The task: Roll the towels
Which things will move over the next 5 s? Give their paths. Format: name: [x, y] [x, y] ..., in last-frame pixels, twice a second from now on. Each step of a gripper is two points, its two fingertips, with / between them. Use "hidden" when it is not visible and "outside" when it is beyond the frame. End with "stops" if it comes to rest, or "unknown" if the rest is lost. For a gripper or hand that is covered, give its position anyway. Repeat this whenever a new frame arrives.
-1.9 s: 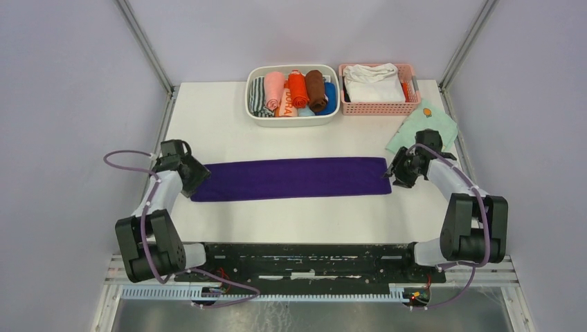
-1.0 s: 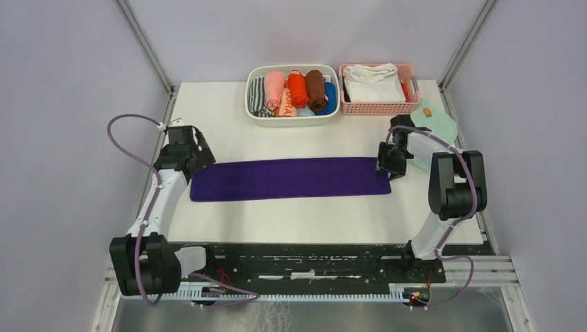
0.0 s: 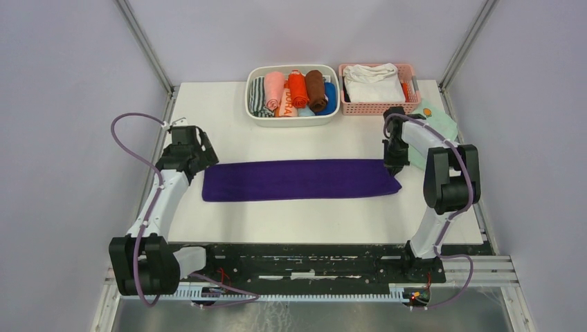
purple towel: [302, 180] [313, 179] [324, 178] [312, 179] [310, 181] [307, 181] [307, 182] [306, 181] [305, 181] [305, 181] [298, 183]
robot's left gripper: [190, 168]/[211, 159] [201, 168]/[222, 160] [227, 177]/[243, 169] [249, 186]/[261, 179] [259, 185]/[264, 182] [262, 184]/[265, 182] [262, 184]/[265, 182] [252, 187]/[260, 182] [246, 178]/[260, 171] [285, 184]/[293, 183] [256, 198]/[262, 195]
robot's right gripper: [393, 175]/[393, 175] [433, 158]/[433, 158] [360, 147]/[360, 147] [309, 155]/[309, 155] [293, 167]/[293, 167] [281, 167]/[281, 167] [274, 173]/[274, 173] [262, 181]/[271, 179] [315, 161]/[325, 161] [337, 172]/[347, 174] [339, 174]/[348, 176]

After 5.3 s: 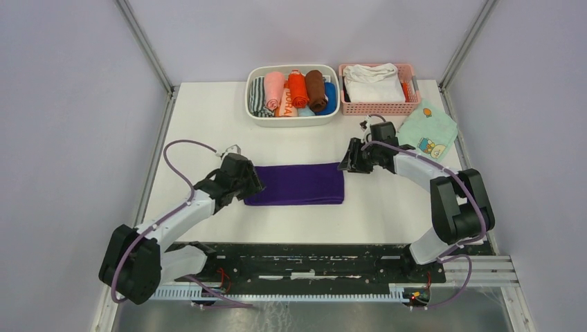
purple towel: [294, 184] [294, 185] [290, 184] [287, 183] [285, 183] [282, 184] [279, 185] [284, 181] [288, 177] stops
robot's left gripper: [253, 189]/[264, 185] [255, 173]/[260, 170] [244, 173]/[250, 169] [254, 185]/[262, 181] [247, 198]/[252, 196] [240, 197]/[248, 192] [237, 184]/[246, 178] [239, 169]/[248, 163] [253, 153]/[268, 148] [270, 179]/[283, 178] [274, 184]/[279, 183]
robot's right gripper: [338, 168]/[347, 170] [330, 163]/[336, 165] [337, 163]/[342, 166] [321, 181]/[326, 182] [325, 195]/[330, 196] [329, 197]/[335, 198] [314, 168]/[319, 168] [321, 182]/[326, 182] stops

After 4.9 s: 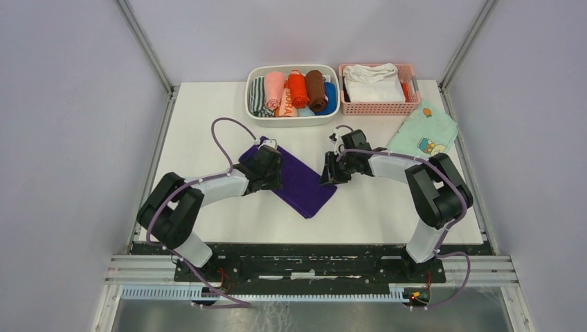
robot's left gripper: [275, 184]/[281, 183] [265, 189]/[272, 189] [265, 174]/[279, 174] [288, 192]/[304, 201] [293, 201]/[301, 210] [299, 206]/[299, 206] [312, 208]/[312, 208] [313, 205]/[313, 205] [311, 203]/[313, 205] [313, 198]/[327, 210] [317, 201]/[323, 207]
robot's right gripper: [320, 183]/[325, 183] [319, 184]/[324, 184] [321, 182]/[329, 181] [328, 182]/[339, 181] [336, 181]/[351, 182] [337, 181]/[351, 182] [333, 180]/[347, 183] [328, 183]/[340, 190] [328, 186]/[331, 188] [332, 185]/[332, 185] [333, 185]/[333, 185]

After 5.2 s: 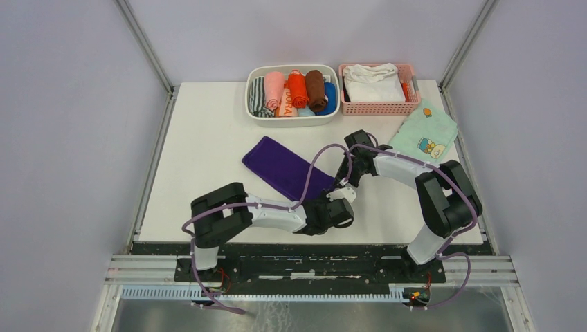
robot's left gripper: [318, 204]/[319, 205] [315, 200]/[315, 200] [310, 196]/[310, 196] [307, 195]/[307, 195] [307, 195]/[307, 195] [307, 195]/[307, 195] [306, 194]/[307, 194] [297, 194]/[306, 196] [310, 195]/[321, 205] [303, 191]/[313, 202] [304, 189]/[313, 199]
robot's right gripper: [333, 186]/[333, 186] [329, 176]/[335, 179] [329, 172]/[335, 176] [324, 177]/[331, 181] [320, 177]/[325, 181] [317, 176]/[324, 181] [322, 179]/[325, 180] stops

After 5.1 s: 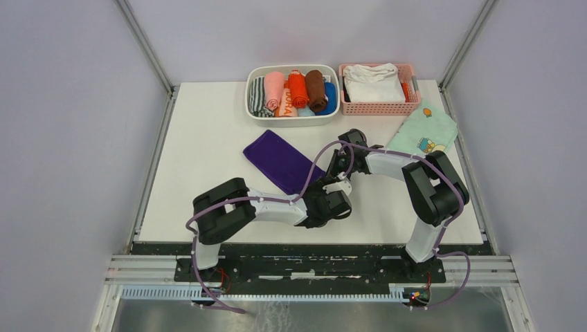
robot's right gripper: [323, 181]/[326, 182] [323, 181]/[326, 182] [326, 179]/[330, 180] [323, 164]/[333, 169] [322, 169]/[332, 175] [320, 173]/[327, 178] [326, 174]/[326, 174] [333, 178]/[333, 178] [334, 179]/[334, 179] [329, 172]/[334, 174] [323, 166]/[331, 172]

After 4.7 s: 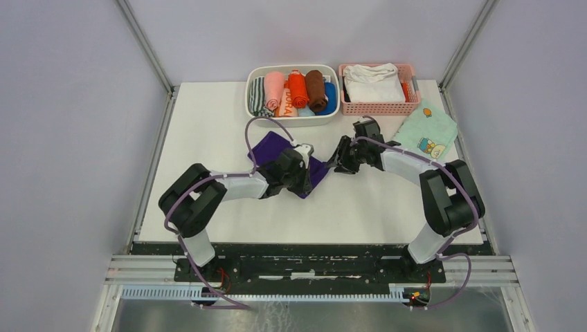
robot's left gripper: [312, 188]/[312, 188] [309, 188]/[309, 188] [309, 188]/[309, 188] [310, 188]/[310, 188] [301, 188]/[310, 185] [313, 186]/[328, 195] [312, 187]/[324, 197] [314, 192]/[317, 194] [309, 187]/[311, 187] stops
robot's right gripper: [327, 165]/[334, 169] [319, 166]/[326, 172] [316, 166]/[322, 173] [313, 170]/[318, 174] [316, 173]/[319, 174] [322, 176]/[324, 177] [323, 177]/[325, 178] [318, 174]/[326, 177] [318, 161]/[330, 168] [312, 164]/[322, 172] [314, 167]/[319, 171]

